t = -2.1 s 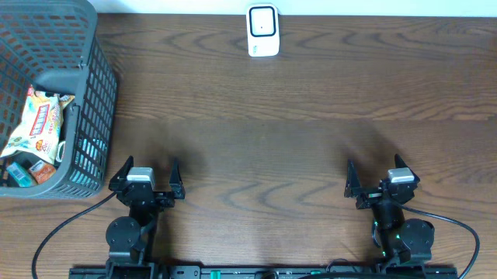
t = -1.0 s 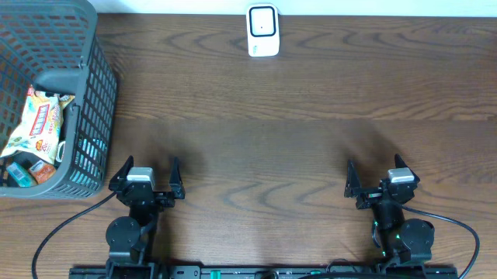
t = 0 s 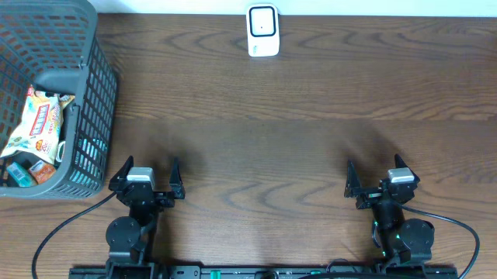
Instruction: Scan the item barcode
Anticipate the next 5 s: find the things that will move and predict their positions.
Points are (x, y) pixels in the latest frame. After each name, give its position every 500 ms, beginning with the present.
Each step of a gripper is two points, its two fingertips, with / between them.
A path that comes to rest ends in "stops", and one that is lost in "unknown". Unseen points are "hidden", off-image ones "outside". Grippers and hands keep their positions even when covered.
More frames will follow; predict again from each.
yellow-white snack bag: (37, 125) (37, 125) (37, 125) (37, 125) (37, 125) (37, 125) (37, 125) (38, 125) (44, 120) (55, 110) (56, 109)
left gripper: (130, 157)/(176, 158) (143, 148)/(188, 163) (103, 101)/(163, 115) (42, 29)/(93, 51) outside (45, 84)/(54, 107) (49, 91)/(59, 113) (52, 98)/(58, 115) outside outside (19, 43)/(34, 66)

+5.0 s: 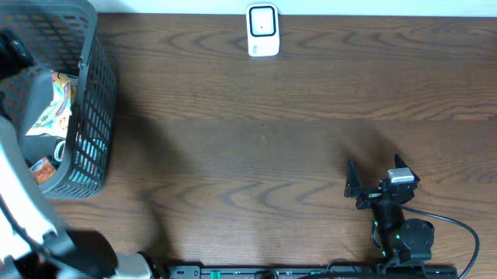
yellow-white snack bag: (56, 109) (56, 109) (54, 109) (56, 104) (66, 73) (82, 28) (244, 58) (279, 116) (286, 127) stops
left gripper: (16, 40)/(31, 64) (54, 68)/(66, 92) (61, 74)/(68, 107) (62, 78)/(68, 102) (65, 60)/(70, 79) (70, 27)/(76, 47) (244, 53)/(247, 70) (283, 89)/(283, 107) (184, 46)/(196, 71) (97, 29)/(113, 57) (76, 77)/(79, 102)

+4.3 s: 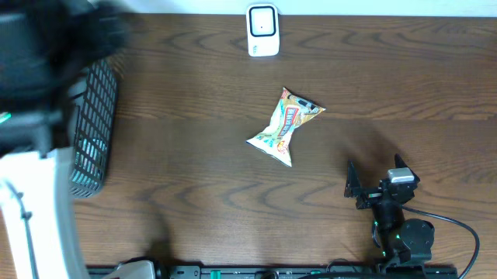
small orange tissue pack: hidden hidden hidden (42, 170) hidden hidden hidden hidden hidden (180, 52) (246, 101)
left gripper: (105, 9)/(126, 39) (84, 58)/(93, 84) (64, 106)/(60, 129) (54, 139)/(40, 158) (55, 146)/(40, 164) (56, 153)/(39, 170) (55, 159)/(39, 174) (53, 160)/(39, 174) outside (177, 50)/(181, 67) (254, 92)/(247, 112)

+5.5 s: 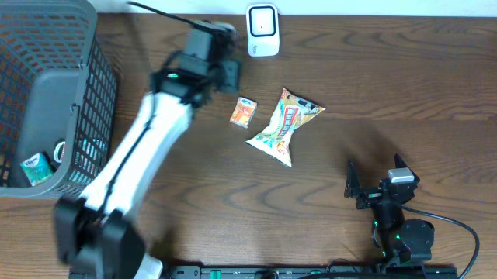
small teal tissue pack: (36, 169) hidden (36, 169) (36, 169) (36, 169) (38, 168) (18, 155) (123, 85) (207, 77) (226, 93) (225, 94)
left gripper: (236, 64)/(233, 91) (19, 81)/(37, 105) (39, 126)/(32, 145) (49, 152)/(30, 168) (51, 157)/(31, 173) (48, 159)/(32, 174) (25, 145)/(11, 157) (124, 76)/(117, 97) (211, 66)/(207, 90) (223, 64)/(220, 92) (181, 73)/(177, 103)

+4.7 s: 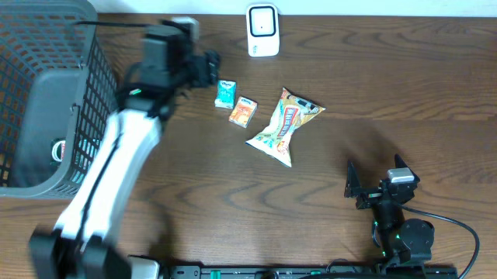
light teal soft pouch: hidden hidden hidden hidden hidden (20, 98) (124, 73) (228, 49) (266, 81) (266, 96) (266, 95)
left gripper: (216, 53)/(213, 84) (157, 86)/(152, 116) (99, 119)/(92, 147) (64, 142)/(58, 165) (64, 140)/(60, 157) (28, 96)/(25, 113) (126, 74)/(123, 91) (224, 53)/(222, 70) (265, 75)/(262, 92) (253, 68)/(250, 89) (179, 55)/(184, 86)

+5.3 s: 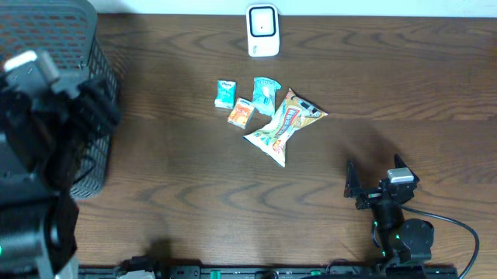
dark packet with round white label: hidden hidden (57, 150) (57, 150) (57, 150) (57, 150) (57, 150) (59, 143) (69, 104) (78, 66) (155, 72)
left gripper: (102, 81)/(118, 116) (64, 88)/(90, 119) (16, 79)/(36, 96) (28, 105)/(43, 115) (50, 116)/(47, 143) (62, 130)/(57, 158) (62, 134)/(59, 157) (63, 129)/(61, 148) (68, 91)/(69, 111) (73, 52)/(77, 75) (155, 58)/(157, 81)

